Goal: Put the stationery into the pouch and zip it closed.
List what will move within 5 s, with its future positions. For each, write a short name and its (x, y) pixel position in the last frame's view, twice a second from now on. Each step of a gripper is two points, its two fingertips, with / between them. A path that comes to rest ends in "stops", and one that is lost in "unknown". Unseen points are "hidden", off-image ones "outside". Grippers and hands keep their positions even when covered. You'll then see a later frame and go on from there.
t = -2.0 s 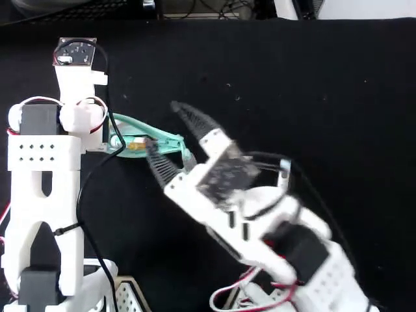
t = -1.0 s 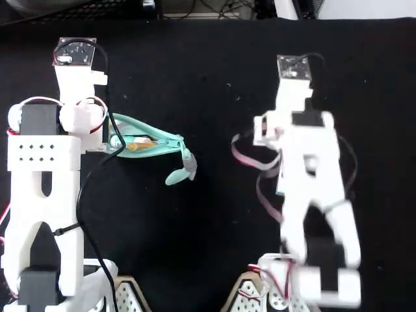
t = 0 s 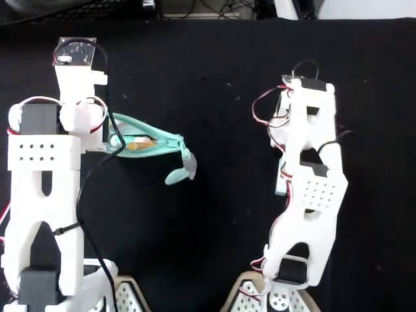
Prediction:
white eraser in sleeve: (283, 177) (283, 177) (277, 174) (260, 164) (250, 163) (249, 165) (233, 148) (213, 125) (177, 122) (142, 131) (136, 135)
right gripper: (276, 177)/(300, 179) (277, 174)/(295, 177) (270, 170)/(285, 170) (252, 162)/(267, 160) (243, 161)/(258, 157) (242, 163)/(257, 159) (221, 142)/(238, 134) (195, 115)/(214, 102) (159, 114)/(176, 97) (127, 127)/(139, 111) (120, 131)/(136, 111)

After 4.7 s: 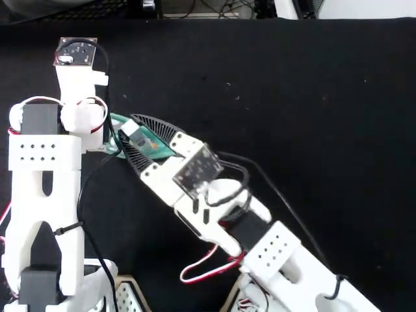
clear pouch with mint zipper: (130, 136) (130, 136) (130, 136) (130, 136) (130, 136) (130, 136) (130, 136) (132, 119) (154, 118) (164, 125) (151, 132)
white eraser in sleeve: (135, 134) (137, 135) (140, 140) (143, 144) (143, 144) (143, 144) (143, 144) (145, 127) (164, 126) (178, 129) hidden
orange pen: (141, 146) (135, 146) (130, 145) (127, 144) (127, 144) (127, 144) (127, 144) (129, 125) (151, 124) (158, 125) (143, 121)
left gripper: (80, 140)/(84, 143) (80, 140)/(84, 143) (80, 140)/(84, 143) (80, 140)/(84, 143) (80, 140)/(84, 143) (80, 140)/(84, 143) (80, 139)/(84, 142) (79, 121)/(87, 124) (81, 118)/(103, 121) (86, 121)/(119, 121) (90, 129)/(122, 127)
right gripper: (120, 131)/(131, 115) (120, 131)/(139, 107) (152, 139)/(178, 112) (184, 149)/(214, 121) (186, 152)/(204, 133) (189, 155)/(198, 143) (194, 154)/(205, 145) (177, 112)/(188, 101) (176, 85)/(187, 73) (164, 81)/(174, 69) (138, 94)/(148, 81)

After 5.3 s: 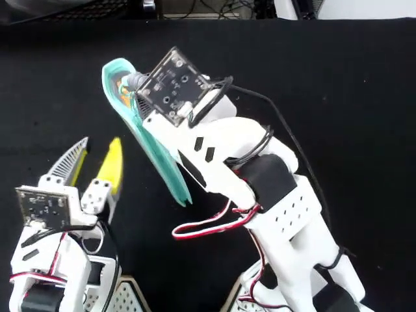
clear pouch with mint zipper: (148, 130) (148, 129) (150, 128) (148, 129) (148, 131) (148, 136) (136, 138) (134, 140) (136, 142) (155, 150) (155, 150)
orange pen: (138, 118) (140, 115) (145, 116) (150, 114) (150, 116) (150, 123) (142, 132) (141, 132) (142, 135) (163, 143) (163, 143)
left gripper: (88, 137)/(118, 137) (110, 139)/(155, 149) (109, 129)/(152, 138) (99, 130)/(142, 137) (118, 138)/(163, 151) (129, 118)/(163, 135) (121, 130)/(133, 129) (122, 136)/(133, 137) (125, 141)/(135, 146) (147, 154)/(155, 161) (147, 154)/(156, 161)
right gripper: (132, 88)/(142, 75) (133, 79)/(144, 66) (140, 87)/(150, 73) (143, 92)/(154, 78) (143, 92)/(154, 78) (144, 104)/(154, 91) (154, 112)/(164, 100) (165, 132)/(175, 119) (168, 162)/(183, 136) (158, 168)/(172, 142) (160, 162)/(171, 140)

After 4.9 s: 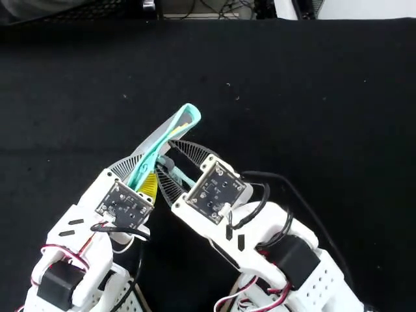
right gripper: (156, 166)/(169, 140) (176, 146)/(180, 140) (164, 161)/(173, 146) (155, 170)/(168, 148) (154, 167)/(166, 148) (159, 161)/(166, 153) (170, 170)/(176, 164) (160, 175)/(176, 155) (154, 171)/(166, 150) (152, 164)/(165, 144) (156, 165)/(170, 144)

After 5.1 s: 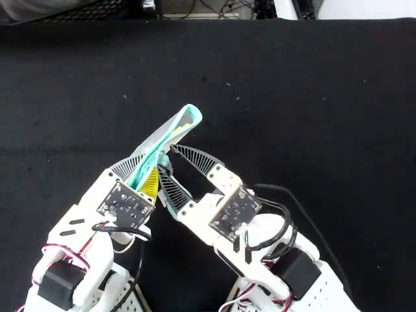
right gripper: (157, 166)/(171, 145) (150, 174)/(162, 153) (154, 170)/(167, 149) (157, 167)/(170, 147) (156, 168)/(167, 147) (155, 165)/(167, 145) (159, 161)/(173, 140) (165, 158)/(179, 135) (161, 157)/(175, 136) (155, 158)/(166, 140) (159, 159)/(167, 145)

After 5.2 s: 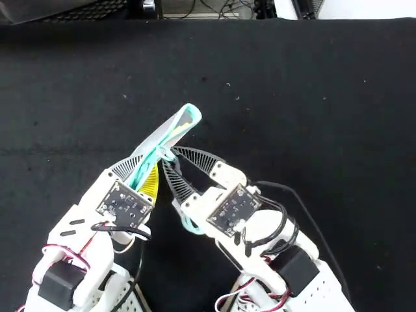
right gripper: (162, 159)/(172, 147) (172, 148)/(180, 137) (181, 137)/(189, 127) (190, 126)/(200, 116) (209, 110)/(218, 103) (209, 117)/(219, 109) (175, 149)/(190, 132) (170, 145)/(186, 128) (177, 136)/(193, 120) (174, 138)/(189, 121) (171, 139)/(184, 121)

